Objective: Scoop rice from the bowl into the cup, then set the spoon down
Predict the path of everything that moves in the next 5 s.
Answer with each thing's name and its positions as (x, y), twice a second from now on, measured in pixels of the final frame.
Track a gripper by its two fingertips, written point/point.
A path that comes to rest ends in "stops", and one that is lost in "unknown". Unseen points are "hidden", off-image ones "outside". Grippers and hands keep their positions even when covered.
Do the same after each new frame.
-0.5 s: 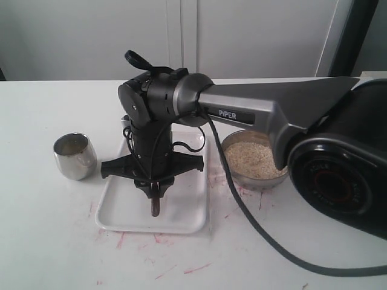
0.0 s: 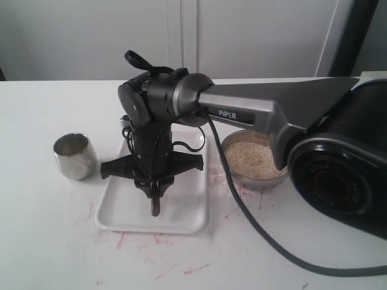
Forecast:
robot's right gripper: (151, 195)/(161, 194) (146, 196)/(165, 193) (157, 179)/(157, 179) (156, 99)/(156, 99) outside outside stops

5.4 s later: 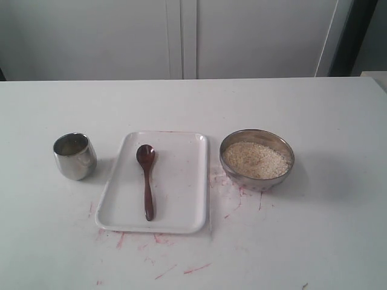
robot's right gripper: outside (384, 234)/(384, 234) (336, 258)/(336, 258) (329, 269)/(329, 269) (329, 269)/(329, 269) (330, 270)/(330, 270) (335, 278)/(335, 278) (379, 240)/(379, 240) outside outside outside

